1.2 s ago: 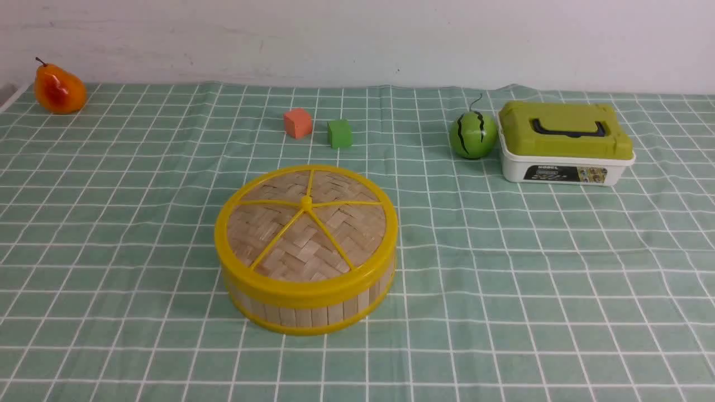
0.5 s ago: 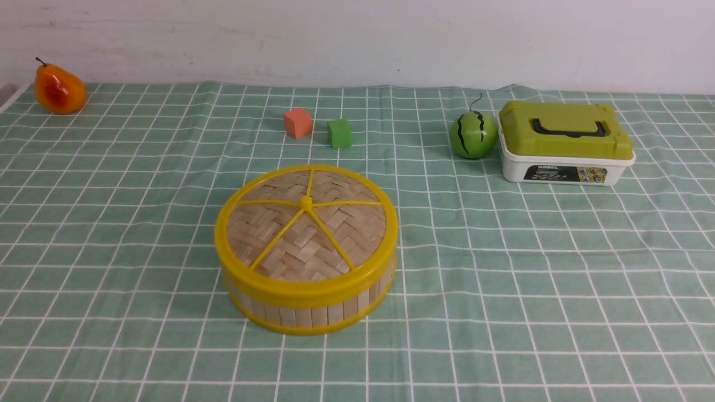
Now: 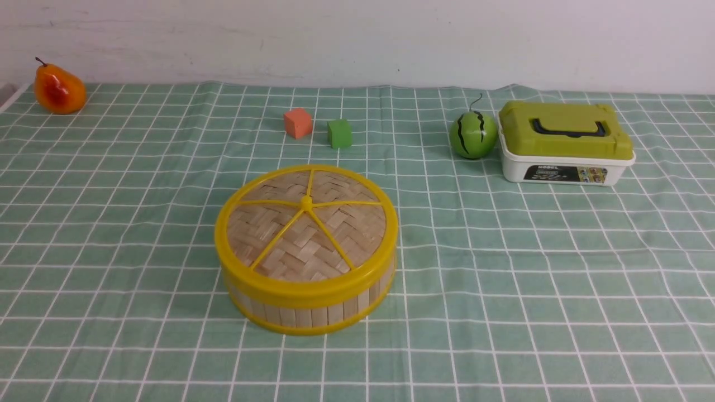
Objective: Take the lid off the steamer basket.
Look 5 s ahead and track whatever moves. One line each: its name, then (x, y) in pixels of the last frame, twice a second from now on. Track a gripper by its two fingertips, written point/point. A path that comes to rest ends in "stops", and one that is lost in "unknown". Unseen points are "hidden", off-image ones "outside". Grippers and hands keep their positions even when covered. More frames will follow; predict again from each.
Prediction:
woven steamer lid with yellow rim: (306, 232) (306, 232) (306, 232) (306, 232) (306, 232) (306, 232) (306, 232) (306, 232) (303, 226) (252, 195) (81, 205)
robot's left gripper: outside outside (8, 386)/outside outside (110, 256)/(110, 256) (287, 210)/(287, 210) (288, 200)/(308, 203) (293, 209)/(320, 213) (301, 205)/(312, 207) (264, 126)/(276, 128) (49, 182)/(64, 181)

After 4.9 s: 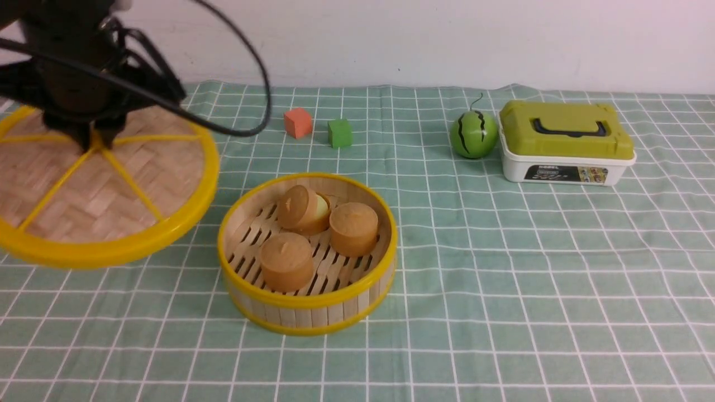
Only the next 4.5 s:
woven steamer lid with yellow rim: (97, 181) (78, 264) (116, 277) stops
robot's left gripper: (84, 143)/(99, 143) (87, 229)/(99, 226) (108, 256)/(130, 250) (67, 200)/(85, 197) (32, 238)/(32, 238) (55, 327)/(55, 327) (58, 349)/(58, 349) (19, 384)/(19, 384) outside outside

